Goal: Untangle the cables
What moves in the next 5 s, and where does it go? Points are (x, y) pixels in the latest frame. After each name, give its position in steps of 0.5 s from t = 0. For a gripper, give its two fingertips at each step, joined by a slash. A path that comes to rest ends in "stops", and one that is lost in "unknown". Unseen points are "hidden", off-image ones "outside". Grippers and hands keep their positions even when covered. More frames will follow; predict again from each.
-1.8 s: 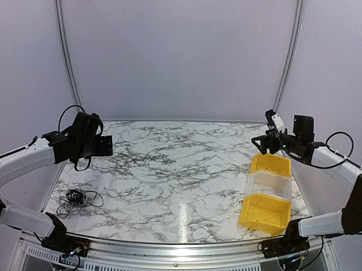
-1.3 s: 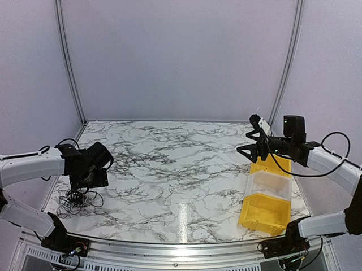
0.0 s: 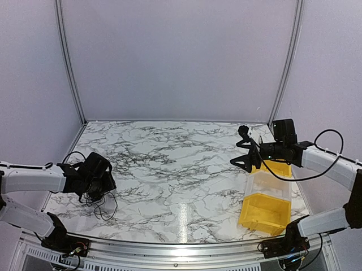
tangled black cable bundle: (98, 198) (129, 195) (136, 195) stops
thin white cable: hidden (148, 187) (148, 187) (148, 187) (148, 187) (148, 187) (148, 187) (146, 182) (145, 170) (145, 156) (151, 135)
robot's left gripper: (103, 188)/(115, 183) (158, 183)/(171, 184) (146, 161)/(160, 165) (126, 160)/(141, 166) (114, 144)/(129, 145) (108, 140)/(124, 140) (108, 141)/(124, 140) (107, 138)/(123, 139) (127, 158)/(139, 164) (146, 154)/(154, 157) (152, 172)/(156, 173)
robot's right gripper: (231, 162)/(237, 145) (230, 163)/(237, 147) (230, 164)/(235, 149) (214, 154)/(215, 146) (165, 169)/(167, 159) (151, 178)/(153, 169) (150, 180)/(151, 175) (148, 177)/(148, 177) (149, 147)/(149, 147) (151, 150)/(151, 150) (160, 99)/(160, 99)

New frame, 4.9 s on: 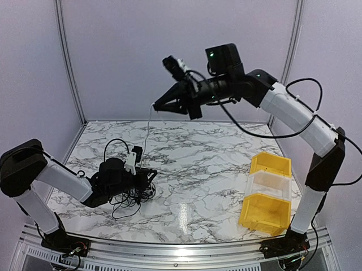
thin white cable: (146, 143) (186, 115) (216, 118) (240, 122) (262, 131) (275, 140) (273, 149) (270, 159) (269, 161) stops
robot's left gripper: (152, 171)/(157, 172) (149, 171)/(153, 172) (144, 163)/(153, 164) (146, 128)/(160, 131) (148, 129)/(163, 133) (144, 142)/(159, 148) (143, 142)/(158, 148) (135, 143)/(150, 146) stops
robot's right gripper: (156, 107)/(156, 106) (203, 66)/(203, 65) (232, 84)/(232, 84) (252, 98)/(252, 98) (277, 106)/(277, 106) (292, 113)/(293, 112) (285, 139)/(285, 139) (281, 146)/(281, 146) (273, 155)/(273, 154) (275, 154)/(275, 154) (275, 160)/(275, 160)

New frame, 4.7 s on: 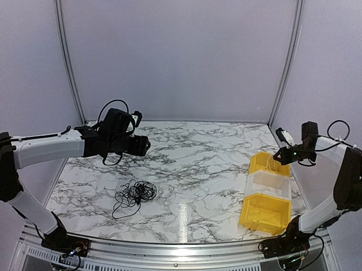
thin white cable: (143, 190) (143, 190) (143, 190) (143, 190) (143, 190) (143, 190) (143, 190) (145, 187) (144, 184) stops
robot's left gripper: (134, 143)/(149, 145) (135, 143)/(150, 146) (135, 143)/(150, 147) (133, 144)/(148, 148) (129, 156)/(140, 158) (137, 178)/(146, 181) (150, 187)/(156, 188) (156, 178)/(156, 178) (147, 170)/(147, 170) (146, 169)/(146, 169) (142, 166)/(145, 168)
robot's right gripper: (274, 157)/(274, 157) (278, 164)/(278, 163) (275, 165)/(275, 165) (277, 153)/(283, 150) (262, 145)/(265, 142) (211, 162)/(211, 159) (212, 169)/(213, 166) (211, 165)/(212, 162) (165, 158)/(166, 149) (150, 166)/(150, 156) (146, 166)/(146, 166)

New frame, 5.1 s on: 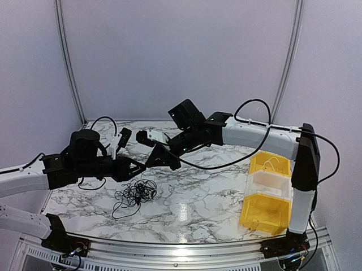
thin white cable: (143, 182) (144, 179) (145, 168) (189, 113) (235, 101) (254, 110) (269, 137) (267, 156) (269, 156) (276, 154) (276, 159)
robot's left gripper: (141, 166)/(145, 168) (148, 160)/(154, 161) (155, 166)/(160, 165) (154, 172)/(159, 172) (154, 173)/(161, 173) (155, 169)/(161, 169) (155, 168)/(161, 168) (154, 168)/(161, 169) stops
robot's right gripper: (147, 165)/(147, 165) (151, 158)/(151, 158) (155, 143)/(155, 143) (205, 78)/(205, 78) (252, 79)/(252, 79) (269, 98)/(269, 98) (281, 116)/(281, 116) (290, 131)/(290, 131) (294, 135)/(295, 135) (306, 128)/(306, 128) (300, 140)/(300, 140)

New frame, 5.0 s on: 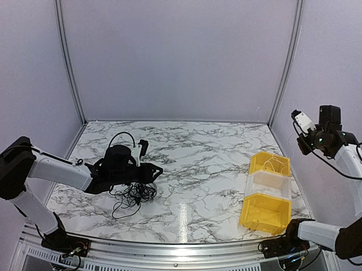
tangled black cable bundle: (136, 195) (136, 195) (136, 195) (136, 195) (136, 195) (136, 195) (136, 195) (136, 195) (138, 191) (142, 185) (143, 185)
thin white cable: (277, 159) (272, 164) (270, 166) stops
thin white cable: (137, 190) (137, 190) (137, 190) (137, 190) (137, 190) (137, 190) (137, 190) (137, 188) (138, 172) (139, 151) (141, 147)
robot's left gripper: (156, 170)/(162, 171) (156, 170)/(162, 171) (156, 170)/(162, 171) (149, 169)/(157, 170) (126, 171)/(135, 171) (123, 179)/(131, 180) (131, 180)/(137, 180) (135, 175)/(135, 175) (135, 131)/(135, 131) (131, 101)/(131, 101) (129, 101)/(131, 101)
robot's right gripper: (301, 138)/(301, 138) (285, 158)/(286, 158) (278, 169)/(278, 169) (281, 154)/(287, 151) (246, 150)/(250, 145) (205, 172)/(206, 166) (205, 177)/(206, 171) (206, 177)/(207, 171) (195, 152)/(197, 146) (151, 130)/(154, 120) (138, 128)/(138, 128)

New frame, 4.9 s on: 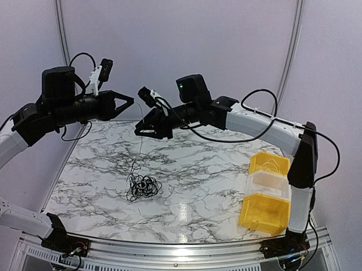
thin white cable: (140, 148) (145, 141) (147, 129) (191, 76) (244, 81) (263, 103) (269, 131) (274, 144) (274, 152) (273, 155) (272, 156)
robot's left gripper: (133, 101)/(133, 101) (119, 145)/(129, 149) (136, 160)/(145, 163) (139, 171)/(147, 173) (138, 171)/(147, 173) (138, 162)/(148, 164) (145, 116)/(159, 117) (145, 138)/(158, 142) (142, 130)/(155, 133) (140, 127)/(153, 130) (140, 126)/(153, 130)
robot's right gripper: (137, 132)/(138, 127) (144, 114)/(144, 114) (145, 109)/(145, 109) (209, 45)/(209, 45) (250, 54)/(250, 54) (267, 87)/(267, 87) (273, 117)/(273, 117) (284, 125)/(284, 125) (285, 141)/(285, 141) (280, 145)/(280, 145) (280, 143)/(280, 143)

